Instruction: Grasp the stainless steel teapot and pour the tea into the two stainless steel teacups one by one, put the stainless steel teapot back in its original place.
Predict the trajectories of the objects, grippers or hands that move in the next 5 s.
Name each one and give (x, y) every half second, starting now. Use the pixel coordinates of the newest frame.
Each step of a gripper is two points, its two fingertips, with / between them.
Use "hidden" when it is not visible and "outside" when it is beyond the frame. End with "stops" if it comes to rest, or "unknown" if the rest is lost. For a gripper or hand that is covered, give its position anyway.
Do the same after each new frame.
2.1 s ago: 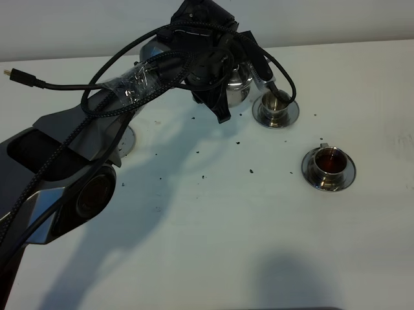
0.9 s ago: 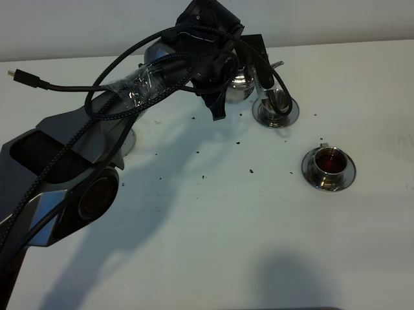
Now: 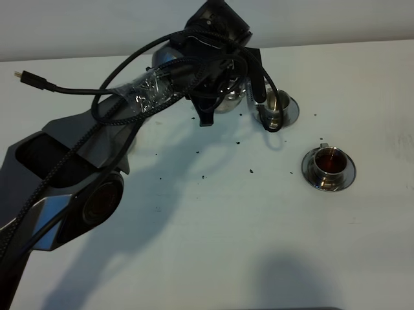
stainless steel teapot: (227, 89) (231, 85) (234, 82) (235, 81) (233, 79) (233, 78) (233, 78) (235, 76) (237, 74) (238, 72) (239, 72)
black robot gripper: (197, 94)/(202, 99) (201, 89)/(206, 93) (203, 84)/(208, 89) (204, 82)/(209, 87) (204, 79)/(208, 84) (203, 77)/(208, 82) (204, 77)/(208, 82) (205, 77)/(210, 81) (207, 75)/(211, 79) (207, 72)/(212, 77) (208, 72)/(213, 76)

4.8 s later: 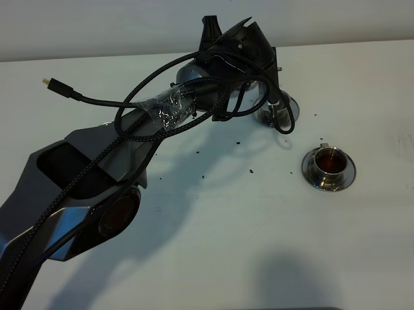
black robot gripper: (208, 71)/(212, 76) (209, 73)/(214, 77) (210, 74)/(214, 78) (207, 73)/(211, 78) (205, 72)/(209, 77) (205, 72)/(208, 77) (205, 72)/(208, 77) (202, 69)/(205, 75) (201, 65)/(203, 71) (207, 64)/(209, 70) (211, 65)/(214, 71)

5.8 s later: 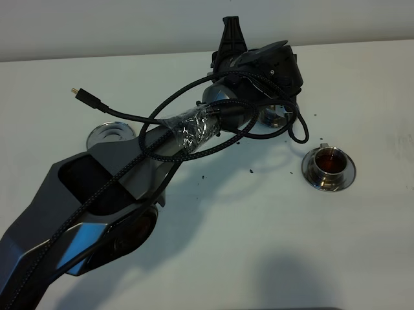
stainless steel teapot: hidden hidden (230, 66) (232, 65) (233, 63) (235, 63) (236, 63) (239, 62) (244, 60) (246, 60) (239, 56)
black robot gripper: (217, 67)/(220, 72) (205, 63)/(208, 69) (201, 59)/(204, 64) (203, 52)/(206, 57) (205, 47)/(207, 53) (207, 46)/(209, 51) (208, 44)/(210, 49) (211, 41)/(213, 46) (217, 36)/(219, 42) (222, 35)/(224, 40) (216, 32)/(218, 37)

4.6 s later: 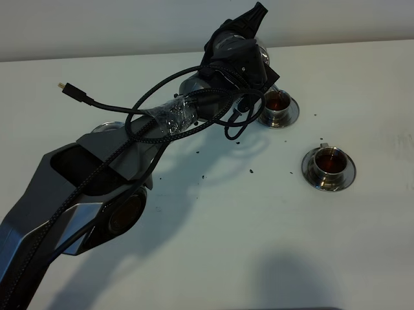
stainless steel teapot: (246, 59) (238, 56) (241, 55) (244, 54) (246, 53) (242, 55) (235, 59) (230, 60) (246, 74) (242, 99) (196, 87)
black robot gripper: (223, 34)/(224, 39) (214, 31)/(216, 36) (218, 30)/(220, 35) (223, 27)/(224, 32) (226, 26)/(228, 31) (221, 29)/(222, 35) (208, 41)/(210, 46) (192, 59)/(196, 64) (204, 87)/(211, 92) (209, 118)/(215, 122) (164, 110)/(171, 113)

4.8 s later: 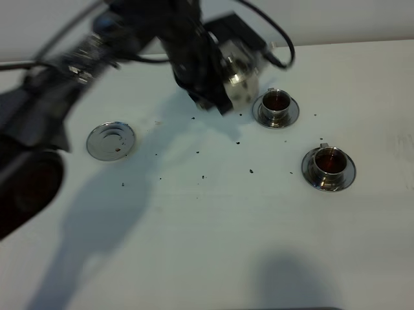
stainless steel teapot: (235, 81) (118, 99) (101, 112) (99, 119) (106, 124) stops
black robot gripper: (200, 101)/(206, 105) (92, 129)/(99, 131) (85, 147)/(92, 148) (88, 151)/(95, 152) (93, 152)/(101, 153) (91, 152)/(102, 153) (82, 153)/(99, 151) (51, 177)/(79, 178) outside outside outside

